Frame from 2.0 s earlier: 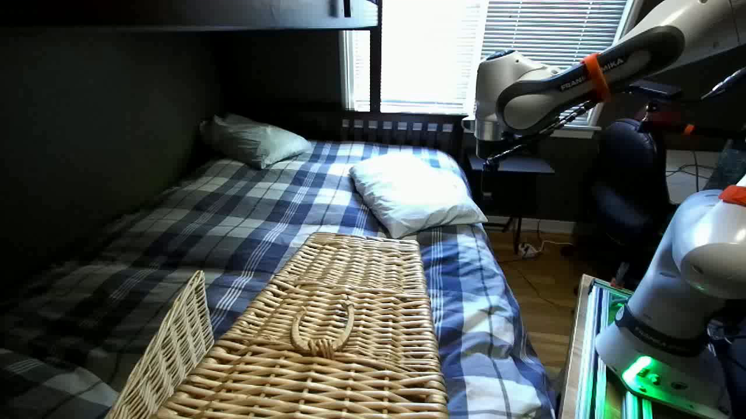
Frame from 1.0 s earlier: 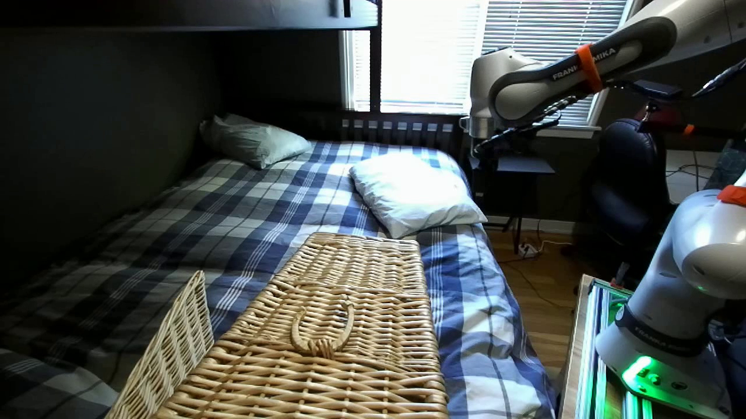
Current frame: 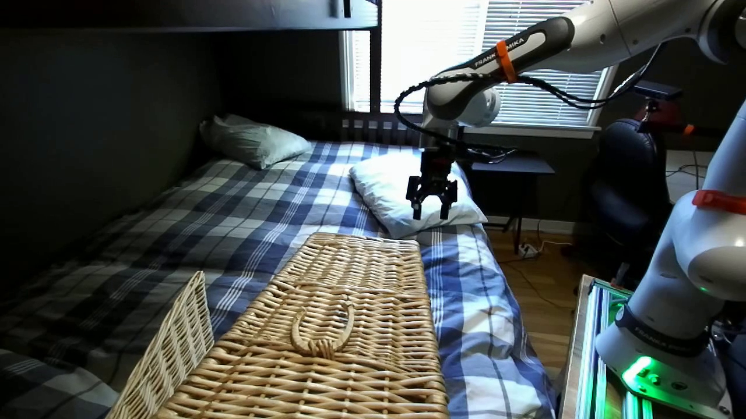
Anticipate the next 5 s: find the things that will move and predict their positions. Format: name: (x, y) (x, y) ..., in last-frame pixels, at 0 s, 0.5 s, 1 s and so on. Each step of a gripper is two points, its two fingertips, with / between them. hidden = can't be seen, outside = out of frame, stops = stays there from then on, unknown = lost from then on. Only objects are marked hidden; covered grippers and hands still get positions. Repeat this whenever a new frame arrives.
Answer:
gripper: (443, 219)/(419, 220) (441, 224)/(414, 221) (418, 232)/(386, 221) (420, 240)/(388, 232) (424, 242)/(392, 235) (429, 246)/(395, 241) (425, 251)/(402, 247) (423, 251)/(402, 248) (423, 251)/(404, 248) (424, 251)/(405, 248) (419, 249)/(410, 247)

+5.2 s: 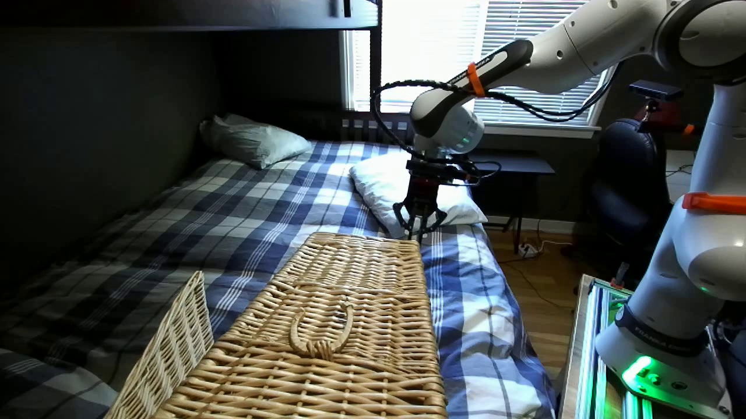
wicker laundry basket with lid: (317, 347) (321, 344) (343, 333) (362, 316) (367, 304) (376, 295) (383, 288) (389, 282) (398, 278) (404, 275) (415, 278)
gripper: (419, 249)/(410, 247) (424, 244)/(416, 242) (445, 220)/(436, 218) (458, 179)/(450, 176) (460, 146)/(452, 143) (467, 121)/(457, 118) (474, 106)/(464, 103) (488, 98)/(477, 95) (503, 93)/(492, 89) (500, 88)/(489, 85) (526, 79)/(513, 76)

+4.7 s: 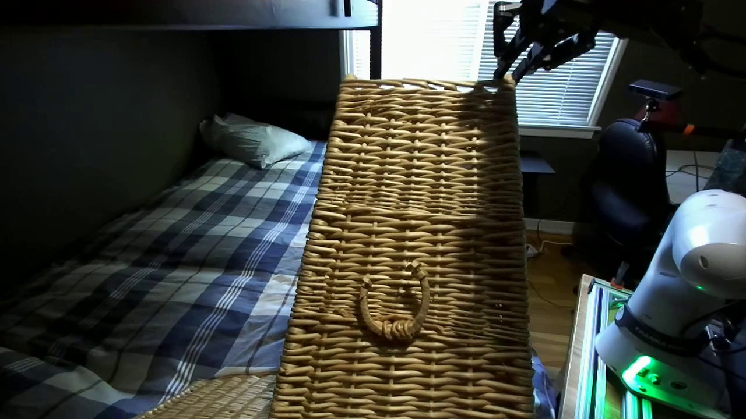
wicker laundry basket with lid: (406, 272) (423, 282) (424, 283) (430, 276) (441, 247) (450, 219) (454, 204) (453, 216) (450, 242) (448, 266) (461, 272)
gripper: (511, 81)/(498, 78) (522, 99)/(509, 97) (520, 101)/(507, 99) (520, 92)/(507, 91) (529, 50)/(517, 49) (537, 17)/(525, 16) outside outside (498, 9)/(485, 10) (477, 49)/(466, 50) (483, 59)/(474, 60)

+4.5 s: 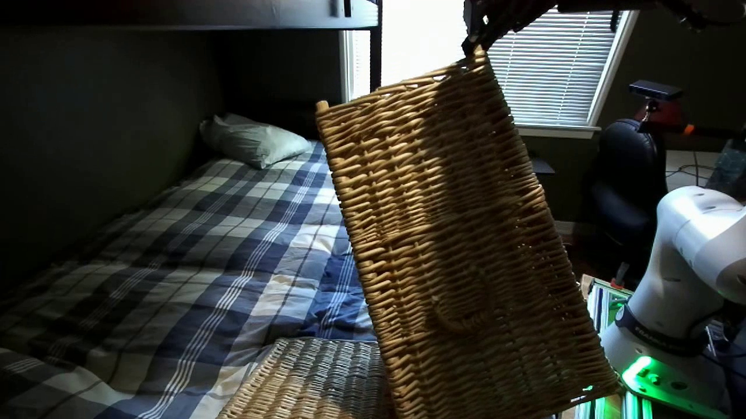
wicker laundry basket with lid: (448, 265) (460, 272) (473, 278) (499, 275) (543, 259) (590, 246) (594, 270) (599, 294) (603, 301) stops
gripper: (478, 47)/(467, 48) (482, 59)/(473, 60) (494, 65)/(488, 65) (528, 66)/(528, 66) (604, 30)/(612, 26) (662, 6)/outside (676, 75)/(697, 68) (741, 92)/outside (738, 94)/outside (687, 102)/(739, 84) (601, 94)/(635, 84)

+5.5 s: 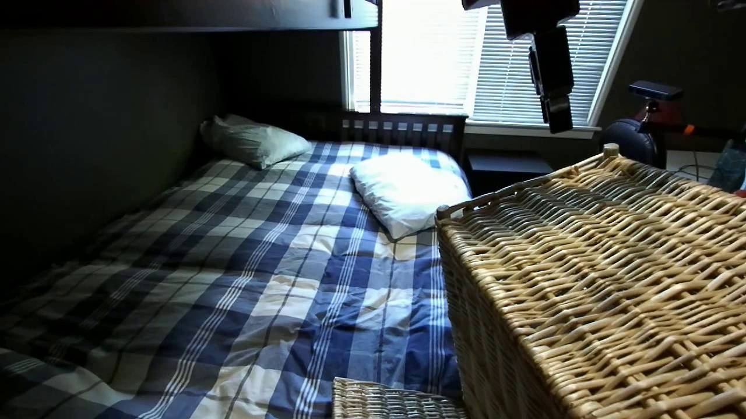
gripper: (552, 121)/(560, 131) (502, 129)/(497, 143) (432, 183)/(409, 204) (453, 186)/(429, 214) (462, 174)/(441, 202) (447, 182)/(426, 209) (441, 199)/(425, 222) (450, 200)/(437, 220) (454, 195)/(442, 215) (450, 198)/(439, 215) (446, 207)/(441, 215)

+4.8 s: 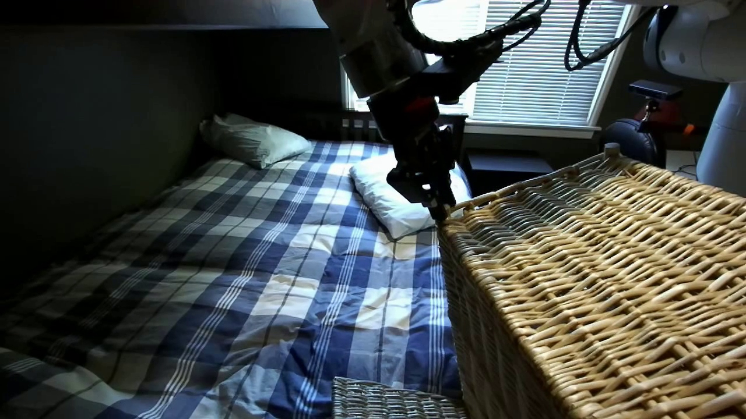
wicker laundry basket with lid: (604, 303) (601, 298) (546, 283) (487, 268) (457, 263) (454, 267) (451, 271) stops
gripper: (449, 204)/(440, 217) (443, 203)/(438, 210) (424, 147)/(419, 151) (431, 108)/(426, 108) (446, 96)/(442, 95) (444, 95)/(437, 93) (472, 84)/(460, 80) (521, 110)/(512, 121) (531, 104)/(524, 128) (564, 114)/(578, 149) (533, 141)/(555, 176)

